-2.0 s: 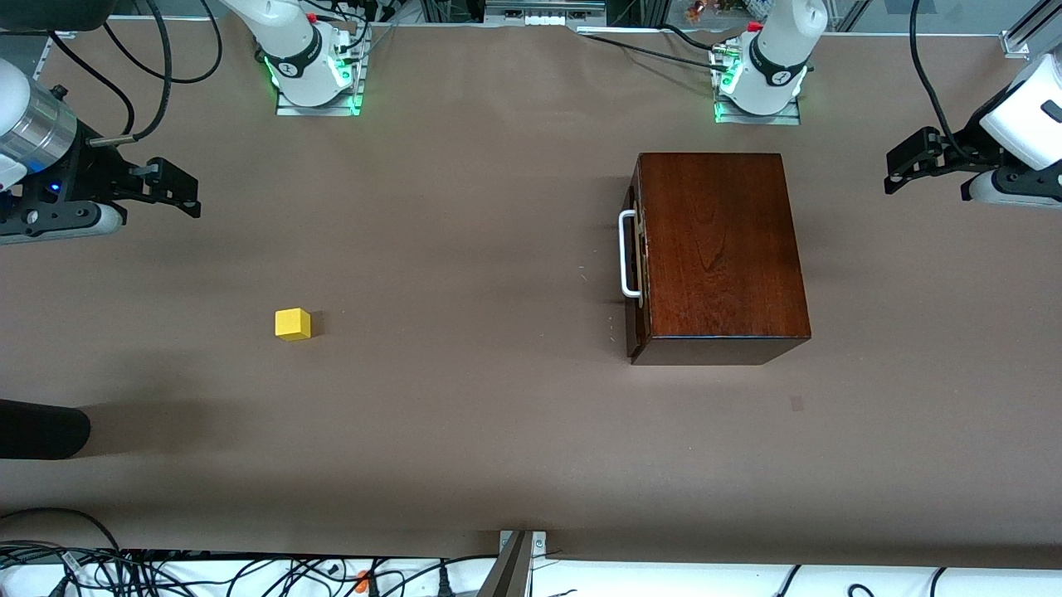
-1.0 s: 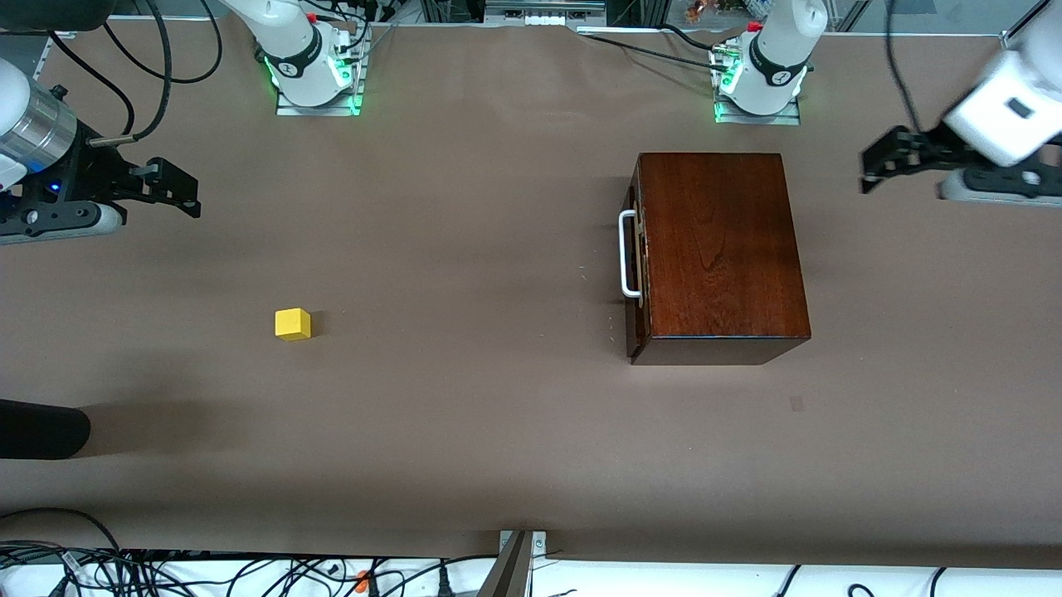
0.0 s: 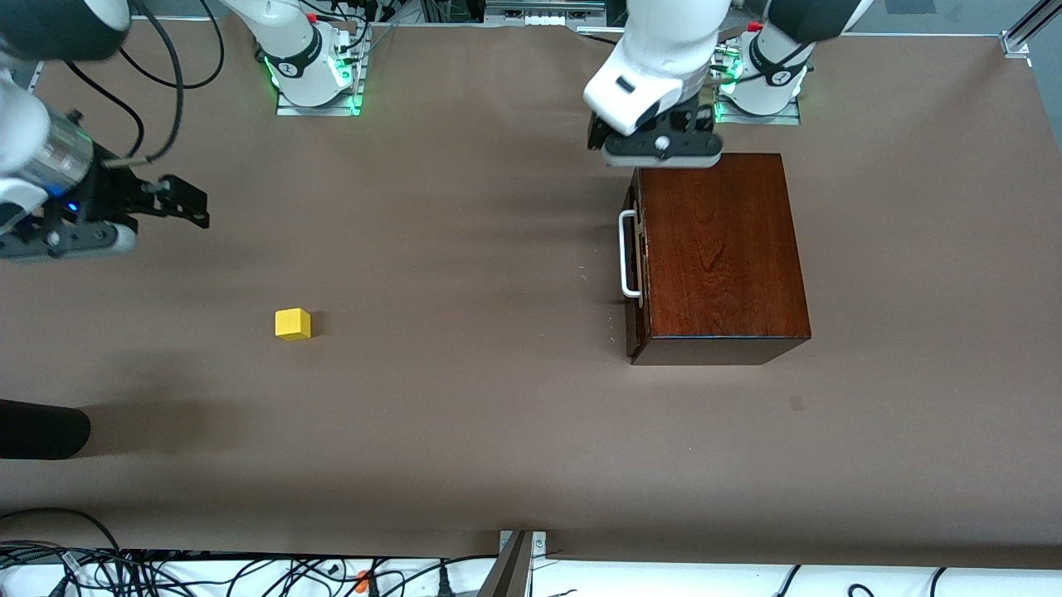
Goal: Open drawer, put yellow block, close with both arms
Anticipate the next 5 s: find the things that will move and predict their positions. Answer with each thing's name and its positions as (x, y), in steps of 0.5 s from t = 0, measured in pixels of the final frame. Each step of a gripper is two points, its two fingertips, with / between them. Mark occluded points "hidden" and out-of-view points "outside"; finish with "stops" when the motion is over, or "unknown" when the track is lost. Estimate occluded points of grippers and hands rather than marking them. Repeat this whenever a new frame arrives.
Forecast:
yellow block: (292, 323) (292, 323) (292, 323) (292, 323) (292, 323) (292, 323) (292, 325) (284, 327) (262, 322) (238, 311) (237, 310)
wooden drawer with white handle: (697, 257) (697, 257) (697, 257) (697, 257) (697, 257) (697, 257) (696, 257) (687, 257) (666, 257) (640, 257) (616, 257)
robot's left gripper: (610, 160)/(674, 161) (592, 214)/(649, 212) (588, 247)/(639, 244) (587, 264)/(635, 261) (590, 272)/(636, 267) (583, 271)/(628, 266) (581, 272)/(626, 266) (572, 266)/(617, 260) (544, 261)/(589, 256) (521, 261)/(566, 256) (495, 259)/(540, 255)
robot's right gripper: (139, 229)/(204, 223) (182, 276)/(239, 271) (238, 327)/(287, 322) (261, 330)/(307, 326) (267, 328)/(310, 325) (274, 329)/(312, 326) (281, 329)/(306, 327) (273, 334)/(299, 332) (246, 327)/(275, 324) (218, 317)/(250, 311) (219, 317)/(250, 310)

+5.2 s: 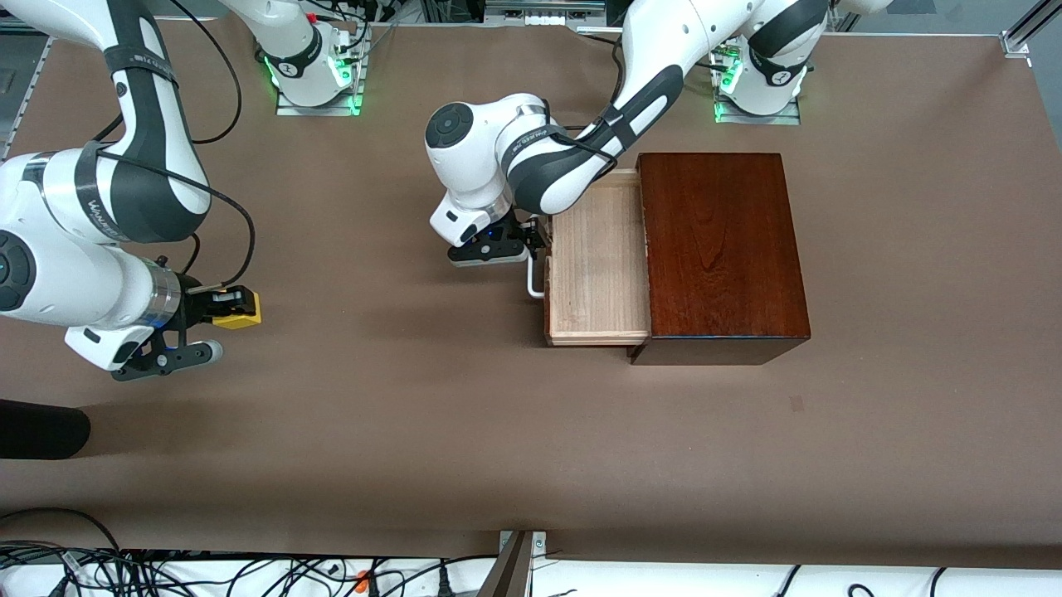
yellow block: (237, 310) (245, 308) (309, 289) (442, 255) (515, 237) (572, 224) (571, 234) (570, 244) stops
robot's left gripper: (487, 259)/(532, 255) (478, 250)/(529, 243) (612, 235)/(674, 230) (750, 261)/(815, 255) (855, 240)/(923, 240) (876, 205)/(948, 212) (879, 196)/(951, 206) (884, 196)/(957, 207) (884, 196)/(957, 207) (884, 196)/(956, 207) (819, 185)/(890, 205)
robot's right gripper: (219, 316)/(250, 310) (219, 315)/(251, 308) (286, 300)/(315, 287) (445, 264)/(467, 241) (545, 236)/(556, 211) (578, 237)/(583, 213) (575, 253)/(578, 229) (574, 258)/(576, 235) (574, 265)/(576, 225) (551, 268)/(561, 223) (386, 332)/(426, 282)

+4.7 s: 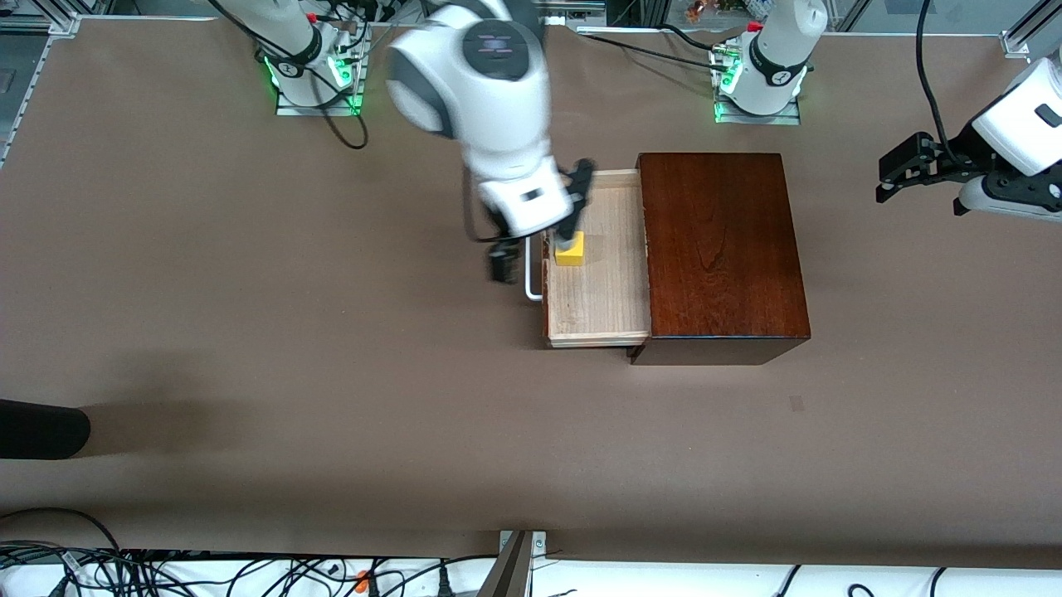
yellow block: (569, 247) (569, 247) (569, 247) (569, 247) (569, 247) (569, 247) (588, 246) (617, 245) (639, 245) hidden hidden
wooden drawer with white handle: (604, 257) (604, 257) (604, 257) (604, 257) (604, 257) (604, 257) (623, 257) (652, 257) (676, 257) (696, 257) (697, 257)
robot's left gripper: (882, 195)/(954, 207) (769, 178)/(836, 204) (590, 182)/(636, 223) (524, 201)/(536, 248) (529, 229)/(525, 273) (535, 236)/(531, 280) (549, 237)/(547, 282) (589, 245)/(591, 291) (610, 245)/(614, 292) (638, 249)/(642, 297) (614, 242)/(629, 288)
robot's right gripper: (509, 280)/(527, 232) (333, 348)/(382, 298) (194, 295)/(258, 262) (163, 231)/(229, 214) (166, 233)/(231, 220) (154, 232)/(220, 220) stops

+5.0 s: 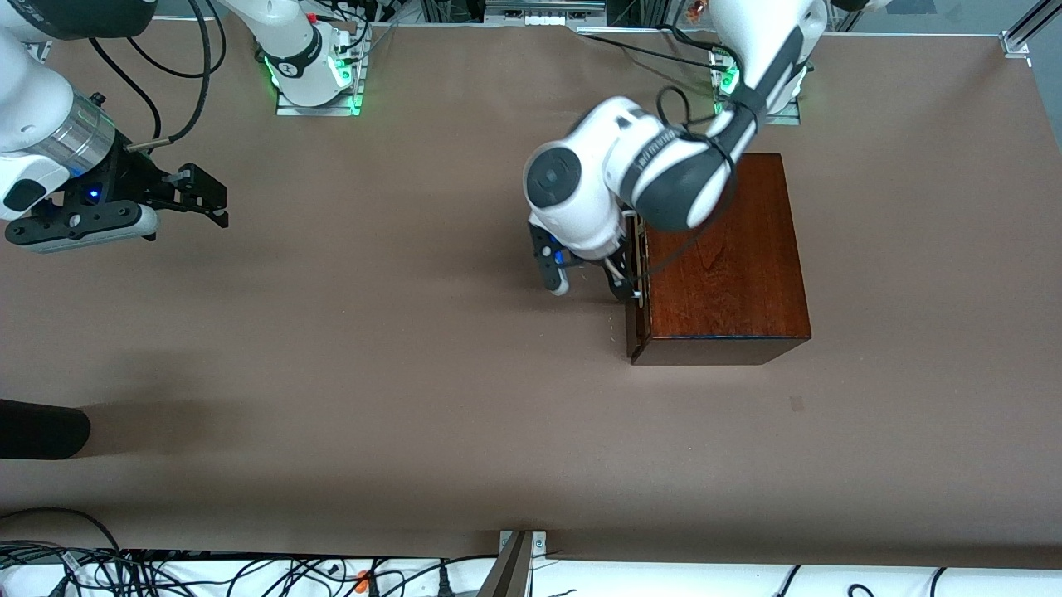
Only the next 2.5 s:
robot's left gripper: (613, 241)/(628, 287) (582, 214)/(621, 249) (645, 178)/(709, 198) (776, 192)/(853, 198) (852, 208)/(924, 206) (873, 202)/(941, 200)

